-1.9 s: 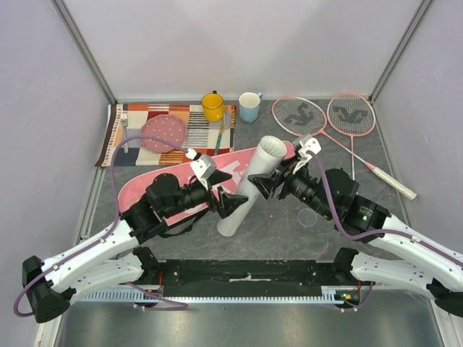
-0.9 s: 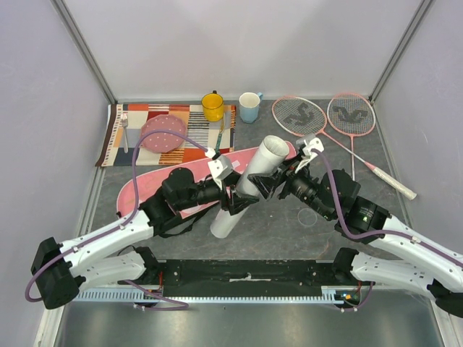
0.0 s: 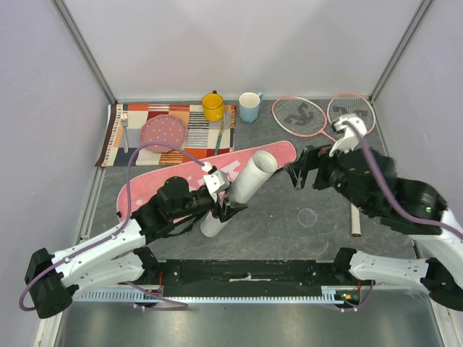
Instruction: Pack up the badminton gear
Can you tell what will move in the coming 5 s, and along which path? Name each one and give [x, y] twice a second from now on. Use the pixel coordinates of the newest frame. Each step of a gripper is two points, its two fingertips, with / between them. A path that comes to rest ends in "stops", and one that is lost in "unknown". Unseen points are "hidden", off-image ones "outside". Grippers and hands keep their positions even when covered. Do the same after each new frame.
white shuttlecock tube: [238, 194] [229, 195] [228, 195] [227, 194] [227, 194] [234, 201] [238, 199] stops
clear round tube lid: [307, 217] [307, 217] [307, 217] [307, 217] [307, 214] [316, 177] [324, 152] [294, 165] [281, 177] [278, 179] [277, 179]
robot's left gripper: [239, 186]/[247, 204] [229, 187]/[239, 205] [226, 186]/[236, 204] [227, 187]/[237, 206] [227, 187]/[237, 206] [234, 191]/[243, 209] [240, 192]/[247, 211] [242, 193]/[247, 213] stops
robot's right gripper: [286, 163]/[314, 157] [310, 195]/[332, 200] [302, 212]/[310, 215] [295, 215]/[301, 216] [298, 211]/[298, 211] [306, 177]/[306, 177] [325, 150]/[325, 150] [278, 163]/[278, 163] [276, 183]/[276, 183] [269, 180]/[269, 180] [270, 180]/[270, 180]

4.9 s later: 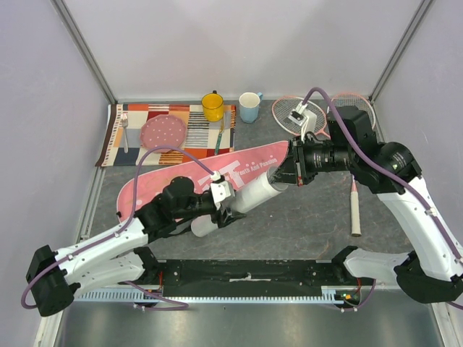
white shuttlecock tube: [239, 202] [238, 202] [237, 203] [237, 204] [237, 205] [235, 206] [236, 205] [236, 205] [251, 209] [277, 218] [287, 234]
clear round tube lid: [278, 179] [275, 180] [273, 181] [272, 183] [272, 185] [271, 186] [272, 185] [272, 184] [296, 192] [335, 209] [346, 232]
robot's left gripper: [241, 194]/[246, 214] [239, 195]/[245, 215] [239, 195]/[244, 215] [236, 197]/[242, 217] [237, 195]/[243, 215] [237, 195]/[243, 215] [237, 195]/[243, 216] [236, 197]/[242, 217] [241, 189]/[248, 208] [284, 213]/[288, 230] [291, 226]/[297, 248]
robot's right gripper: [270, 179]/[270, 179] [267, 182]/[267, 182] [265, 183]/[265, 183] [262, 187]/[262, 187] [263, 178]/[269, 176] [262, 177]/[268, 176] [265, 170]/[274, 167] [259, 186]/[267, 183] [317, 161]/[333, 159] [345, 160]/[363, 160] [345, 169]/[364, 168]

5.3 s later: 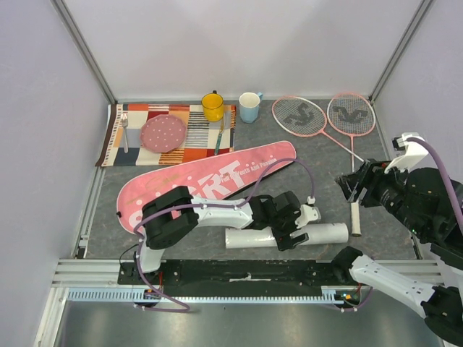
pink racket bag: [198, 187] [198, 187] [198, 187] [198, 187] [198, 187] [198, 187] [198, 186] [198, 186] [198, 185] [199, 184] [207, 179]
robot's left gripper: [287, 224]/[293, 247] [288, 221]/[295, 244] [260, 192]/[275, 213] [184, 159]/[204, 158] [197, 165]/[212, 163] [202, 163]/[217, 163] [202, 164]/[218, 164] [215, 172]/[232, 179] [217, 177]/[227, 187] [210, 178]/[220, 187] [217, 171]/[218, 171]
robot's right gripper: [336, 175]/[355, 174] [328, 182]/[346, 180] [294, 189]/[318, 188] [243, 185]/[255, 191] [234, 183]/[241, 189] [239, 184]/[244, 190] [237, 184]/[241, 189] [240, 182]/[240, 182] [237, 174]/[237, 174] [237, 171]/[237, 171] [244, 163]/[256, 172]

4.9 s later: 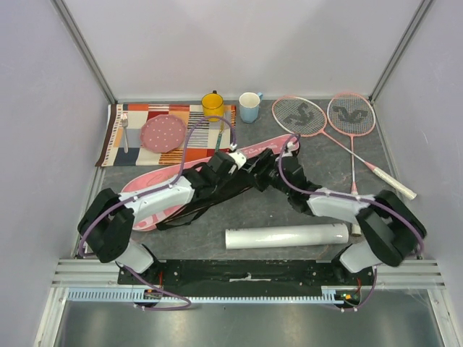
pink racket bag: [203, 183] [215, 169] [223, 173] [223, 180] [217, 174] [216, 172] [217, 168] [218, 168] [218, 167] [217, 168] [211, 164]
pink badminton racket: [334, 140] [334, 140] [334, 140] [334, 140] [334, 140] [334, 140] [334, 140] [334, 140] [334, 139] [341, 132] [353, 121]
robot's left gripper: [214, 178]/[215, 178] [225, 162]/[225, 163] [228, 168]/[229, 168] [224, 174]/[231, 179] [219, 172]/[219, 172] [217, 170]/[217, 170] [218, 167]/[218, 167] [219, 167]/[219, 167] [220, 168]/[220, 168] [220, 168]/[220, 168] [211, 163]/[211, 163]
robot's right gripper: [235, 165]/[243, 176] [256, 167]/[270, 174] [241, 180]/[244, 182] [240, 176]/[240, 176] [234, 175]/[251, 181] [317, 128]/[337, 141] [329, 142]/[332, 162] [337, 134]/[332, 149] [339, 132]/[335, 141] [336, 136]/[336, 136] [348, 122]/[348, 122]

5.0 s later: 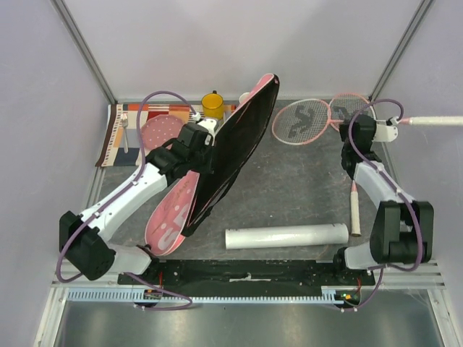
pink racket bag: [211, 166] [205, 153] [201, 145] [204, 143] [205, 145] [210, 147] [218, 144] [223, 141] [224, 145] [221, 148] [227, 147]
pink badminton racket: [354, 121] [344, 113] [326, 111] [306, 117] [301, 115] [269, 129] [246, 132] [239, 126] [231, 133] [227, 135] [228, 136]
robot's left gripper: [213, 165]/[213, 165] [196, 150]/[196, 150] [198, 144]/[198, 144] [200, 146]/[200, 146] [199, 151]/[199, 151] [205, 155]/[205, 155] [217, 158]/[217, 158] [221, 151]/[221, 151] [221, 153]/[221, 153] [217, 155]/[217, 155] [218, 159]/[218, 159]
robot's right gripper: [348, 121]/[348, 121] [348, 92]/[348, 92] [309, 118]/[309, 118] [303, 117]/[303, 117] [306, 111]/[306, 111] [257, 129]/[257, 129] [244, 133]/[244, 133] [223, 143]/[223, 143] [220, 162]/[220, 162] [216, 163]/[216, 163] [215, 170]/[225, 168]

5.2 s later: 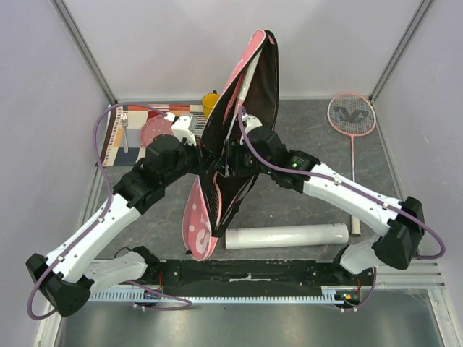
pink racket bag: [229, 146] [216, 147] [219, 148] [218, 152] [217, 155] [216, 158] [216, 159] [214, 160] [211, 159] [210, 155] [216, 158]
pink badminton racket: [229, 137] [214, 139] [218, 143] [217, 147] [217, 150] [217, 153] [217, 154] [216, 155] [212, 154] [210, 151] [216, 152]
pink badminton racket: [352, 152] [352, 152] [352, 152] [349, 151] [345, 150] [341, 150] [342, 148] [335, 150] stops
robot's left gripper: [216, 155]/[216, 155] [208, 152]/[208, 152] [210, 153]/[210, 153] [212, 161]/[212, 161] [211, 162]/[211, 162] [211, 162]/[211, 162] [211, 162]/[211, 162] [211, 162]/[211, 162] [205, 160]/[205, 160] [204, 160]/[204, 160] [209, 163]/[209, 163]
robot's right gripper: [215, 168]/[230, 166] [231, 151]/[253, 147] [337, 126]/[357, 139] [342, 150]/[357, 156] [346, 154]/[354, 156] [344, 152]/[344, 152] [342, 150]/[342, 150] [326, 156]/[339, 142] [332, 114]/[359, 115] [331, 138]/[335, 159] [337, 146]/[336, 162]

